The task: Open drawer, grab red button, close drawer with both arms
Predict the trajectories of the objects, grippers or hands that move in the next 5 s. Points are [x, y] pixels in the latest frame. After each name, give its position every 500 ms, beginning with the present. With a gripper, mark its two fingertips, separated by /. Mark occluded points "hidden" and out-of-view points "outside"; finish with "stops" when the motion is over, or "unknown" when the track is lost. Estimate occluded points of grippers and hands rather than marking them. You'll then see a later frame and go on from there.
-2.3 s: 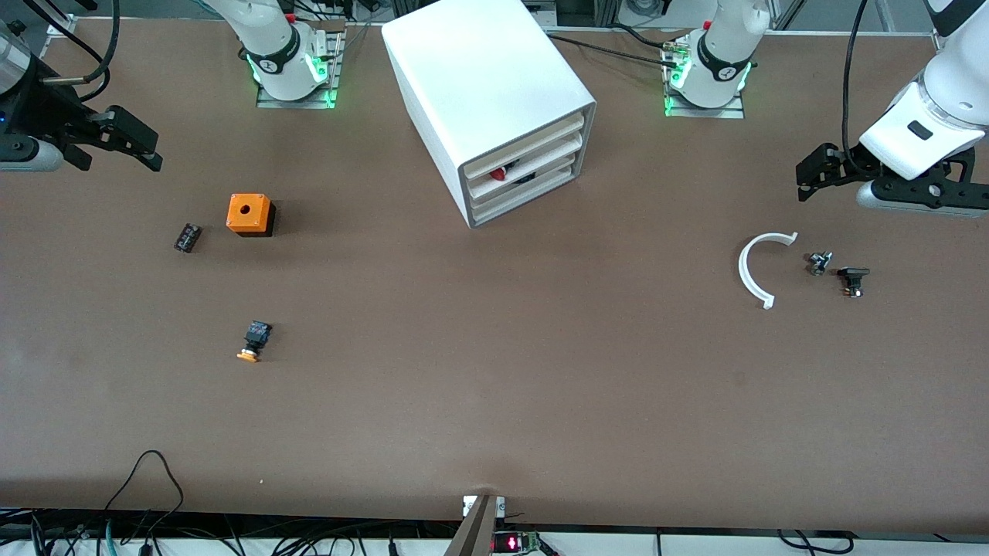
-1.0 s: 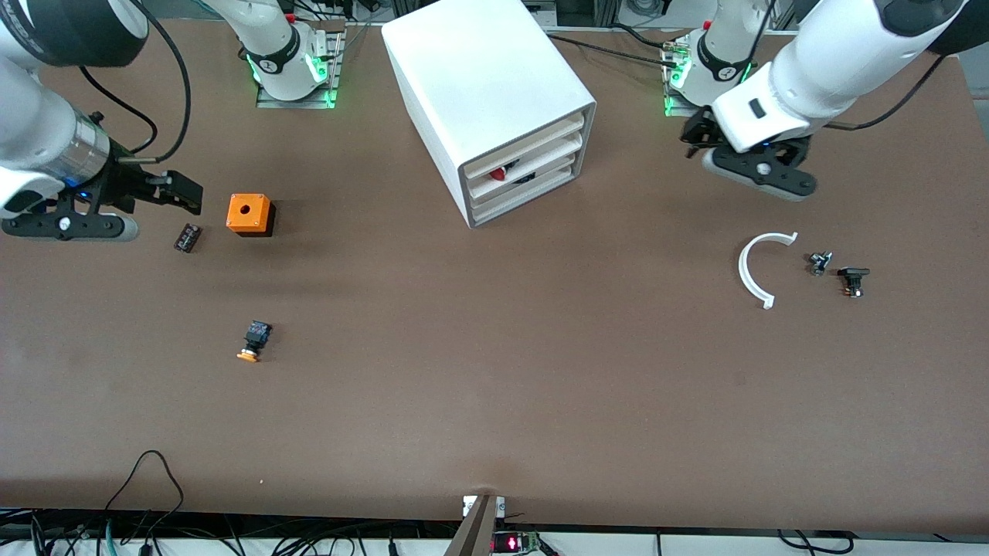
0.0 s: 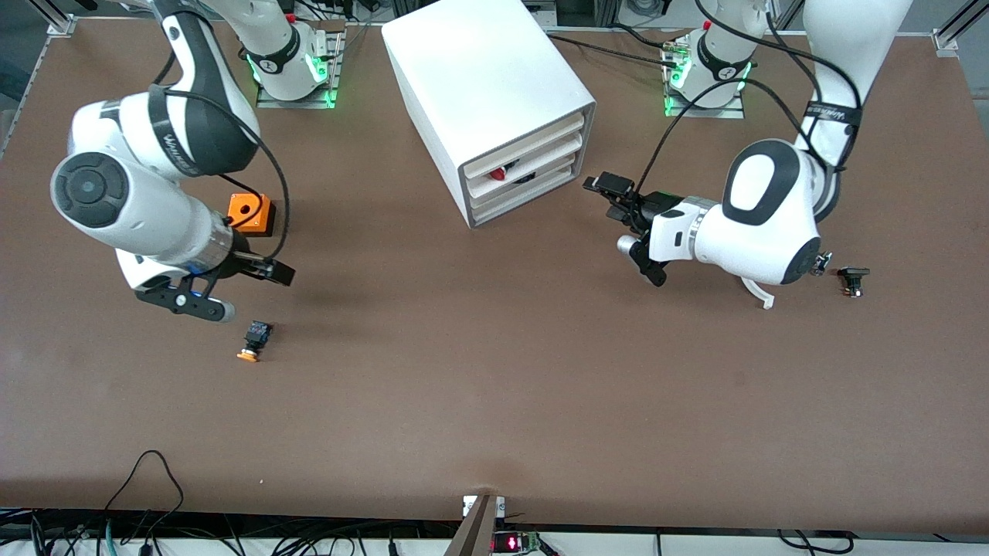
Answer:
red push button: [502, 170] [502, 170] [502, 170] [502, 170] [502, 170] [505, 172] [524, 197] hidden hidden hidden hidden
white drawer: [510, 134] [510, 134] [510, 134] [510, 134] [510, 134] [512, 137] [526, 164] [540, 189] stops
robot's left gripper: [585, 183]/[607, 210] [570, 173]/[579, 196] [565, 158]/[569, 177] [554, 149]/[557, 162] [544, 152]/[546, 161] [542, 153]/[543, 156] [564, 187]/[565, 190] [575, 216]/[575, 219] [592, 226]/[594, 241] [626, 229]/[631, 247] [636, 227]/[657, 238]
robot's right gripper: [235, 265]/[283, 280] [296, 270]/[337, 294] [352, 275]/[387, 307] [392, 279]/[420, 317] [427, 266]/[453, 306] [459, 254]/[483, 296] [497, 242]/[519, 282] [523, 225]/[548, 263] [522, 228]/[551, 260] [535, 211]/[564, 239] [540, 217]/[553, 229]

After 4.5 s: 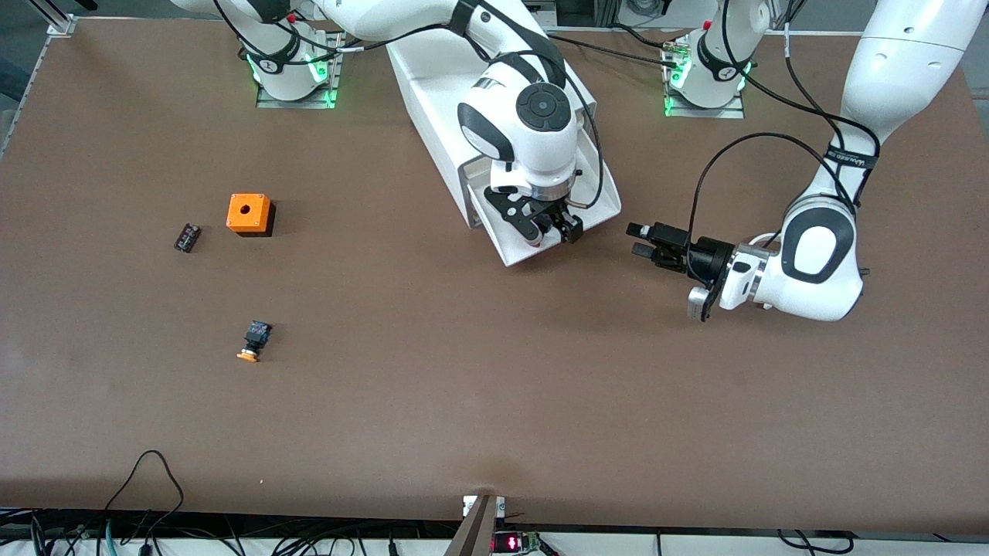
red push button: hidden hidden [515, 232] [439, 272] [364, 312] [300, 347] stops
white drawer: [542, 195] [542, 195] [542, 195] [542, 195] [542, 195] [541, 192] [530, 173] [514, 142] [510, 134] stops
robot's left gripper: [626, 229]/[631, 247] [636, 227]/[657, 238] [662, 229]/[711, 241] [661, 266]/[711, 268] [579, 272]/[621, 257] [562, 260]/[602, 243] [539, 231]/[579, 216] [520, 197]/[558, 183] [515, 180]/[554, 164] [520, 193]/[562, 179] [628, 234]/[677, 236]
robot's right gripper: [535, 211]/[564, 239] [540, 217]/[553, 229] [517, 217]/[533, 229] [401, 295]/[421, 301] [307, 321]/[327, 322] [288, 338]/[305, 337] [283, 344]/[308, 344] [241, 353]/[283, 354] [185, 329]/[234, 331] [119, 262]/[175, 270] [98, 190]/[158, 198]

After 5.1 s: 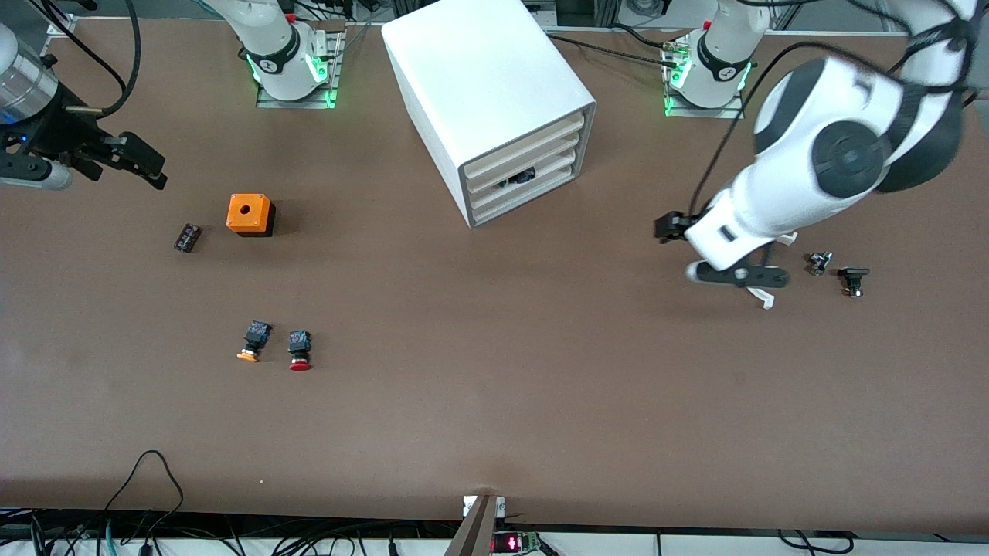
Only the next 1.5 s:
robot's left gripper: [659, 237]/[711, 242] [787, 206]/[849, 213] [803, 204]/[865, 203] [797, 196]/[860, 196]
robot's right gripper: [100, 177]/[160, 186] [91, 176]/[152, 184] [82, 187]/[144, 196] [81, 198]/[142, 208]

